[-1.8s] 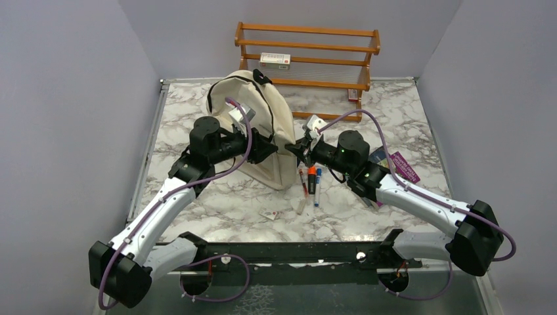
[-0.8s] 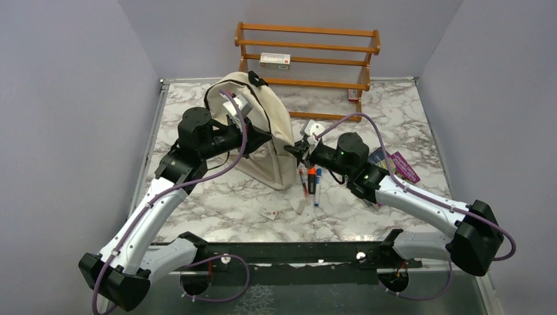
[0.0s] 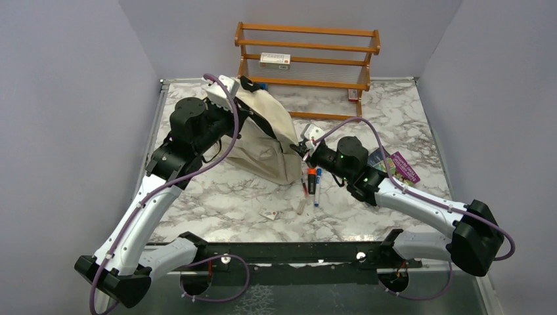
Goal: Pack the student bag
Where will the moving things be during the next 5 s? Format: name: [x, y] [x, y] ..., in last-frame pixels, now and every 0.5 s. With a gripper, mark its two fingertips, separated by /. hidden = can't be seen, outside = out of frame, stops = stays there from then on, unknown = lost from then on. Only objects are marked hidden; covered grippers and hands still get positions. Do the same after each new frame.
cream backpack: [252, 132] [252, 133] [251, 134] [249, 135] [249, 134] [249, 133] [249, 133] [250, 132] [251, 132] [246, 138] [238, 153]
robot's left gripper: [248, 110]/[248, 110] [214, 103]/[214, 103] [206, 113]/[206, 113] [210, 106]/[210, 106] [215, 97]/[215, 97] [216, 98]/[216, 98] [215, 98]/[215, 98] [205, 96]/[205, 96] [190, 102]/[190, 102] [184, 126]/[184, 126] [189, 124]/[189, 124]
robot's right gripper: [292, 143]/[292, 143] [295, 142]/[295, 142] [295, 144]/[296, 143] [291, 132]/[301, 116] [243, 126]/[249, 107] [234, 126]/[240, 110] [243, 112]/[243, 112] [253, 103]/[253, 103] [266, 96]/[266, 96] [275, 90]/[275, 90] [258, 98]/[263, 89]

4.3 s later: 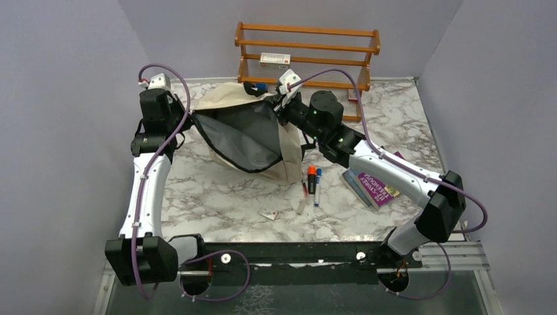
cream backpack: [249, 132] [241, 147] [234, 160] [231, 161] [230, 162] [231, 157] [249, 141] [255, 142] [256, 145] [255, 143] [252, 137]
robot's left gripper: [188, 115]/[188, 115] [186, 128]/[186, 128] [188, 112]/[188, 112] [190, 113]/[190, 113] [192, 113]/[192, 113] [193, 110]/[193, 110] [204, 101]/[204, 101] [213, 108]/[213, 108] [215, 121]/[215, 121] [215, 118]/[215, 118] [205, 126]/[216, 119]
robot's right gripper: [267, 97]/[267, 97] [269, 95]/[272, 91] [224, 121]/[228, 108] [202, 139]/[215, 120] [195, 142]/[209, 128] [218, 123]/[218, 123] [247, 101]/[247, 100] [255, 104]/[255, 104] [257, 101]/[257, 101] [255, 101]/[255, 101] [252, 90]/[252, 90]

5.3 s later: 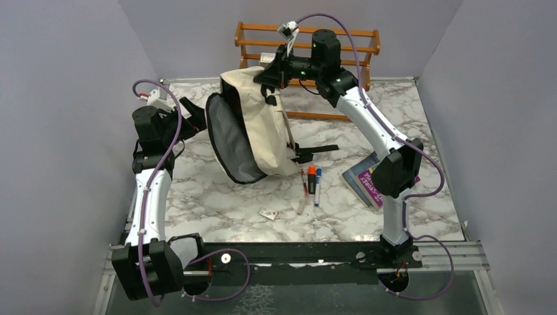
cream backpack: [251, 127] [253, 121] [258, 120] [259, 120] [261, 120] [265, 119] [267, 117] [246, 99] [240, 128] [240, 150] [242, 152]
robot's left gripper: [196, 120]/[213, 112] [185, 116]/[206, 106] [196, 132]/[214, 122] [211, 110]/[229, 106] [232, 120]/[250, 114] [239, 125]/[257, 119] [249, 120]/[249, 120] [224, 87]/[224, 87] [214, 101]/[214, 101] [235, 122]/[235, 122] [238, 121]/[238, 121]
robot's right gripper: [255, 78]/[255, 78] [262, 73]/[262, 73] [267, 72]/[267, 72] [268, 73]/[268, 73] [268, 74]/[268, 74] [267, 74]/[267, 74] [267, 73]/[267, 73] [267, 58]/[267, 58] [269, 103]/[270, 103] [280, 127]/[286, 127] [310, 116]/[321, 116]

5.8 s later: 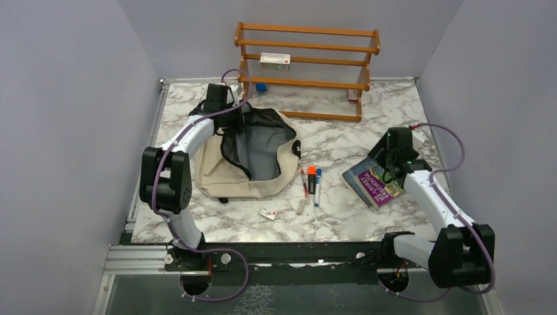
purple and green book: [389, 179] [390, 181] [390, 181] [389, 180] [385, 173] [382, 161] [368, 142] [346, 121] [336, 113] stops
robot's left gripper: [246, 129]/[246, 129] [249, 131]/[249, 131] [249, 131]/[249, 131] [248, 132]/[251, 132] [241, 133]/[251, 133] [232, 125]/[246, 126] [239, 112]/[259, 113] [273, 110]/[285, 111] [300, 106]/[309, 110] [312, 104]/[314, 107] [315, 105]/[314, 108]
robot's right gripper: [375, 152]/[392, 165] [388, 172]/[400, 190] [386, 176]/[398, 195] [379, 183]/[390, 203] [375, 178]/[383, 194] [381, 177]/[384, 180] [378, 152]/[381, 154] [356, 135]/[357, 135] [350, 127]/[350, 127] stops

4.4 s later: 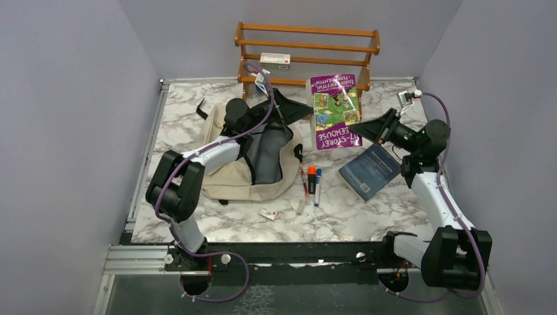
purple and green book: [335, 112] [334, 112] [334, 113] [334, 110] [331, 89] [332, 70] [329, 74] [326, 80] [323, 110] [324, 125] [324, 129]
robot's left gripper: [308, 105]/[313, 108] [314, 104]/[313, 108] [318, 106]/[319, 108] [321, 103]/[321, 103] [316, 80]/[316, 81] [315, 66]/[315, 67] [310, 65]/[309, 69] [255, 78]/[268, 79] [256, 116]/[278, 123] [252, 137]/[269, 147] [251, 139]/[257, 143]
robot's right gripper: [350, 125]/[350, 125] [349, 126]/[349, 126] [349, 127]/[349, 127] [351, 124]/[353, 123] [360, 109]/[362, 112] [340, 92]/[337, 93] [333, 90]/[333, 89] [330, 97]/[333, 97] [327, 132]/[330, 133] [331, 136]/[334, 136] [332, 140]/[336, 140]

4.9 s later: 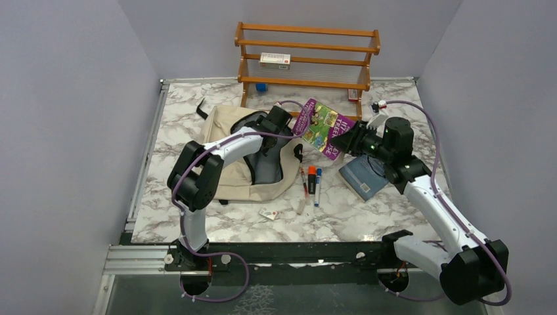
purple and green book: [324, 129] [323, 129] [304, 132] [286, 135] [266, 139] [249, 142] [246, 143] [245, 144] [245, 144] hidden hidden
robot's left gripper: [250, 138]/[258, 144] [254, 138]/[254, 138] [255, 124]/[255, 124] [258, 126]/[258, 126] [260, 126]/[260, 126] [261, 126]/[261, 126] [259, 127]/[259, 127] [260, 127]/[260, 127] [260, 126]/[261, 127] [257, 116]/[271, 118] [270, 109]/[285, 111]
robot's right gripper: [331, 139]/[335, 139] [329, 140]/[332, 141] [314, 137]/[316, 139] [296, 139]/[298, 141] [276, 136]/[278, 138] [253, 143]/[255, 144] [249, 145]/[256, 148] [266, 135]/[278, 137] [301, 130]/[316, 132] [343, 135]/[361, 142] [376, 143]/[391, 157]

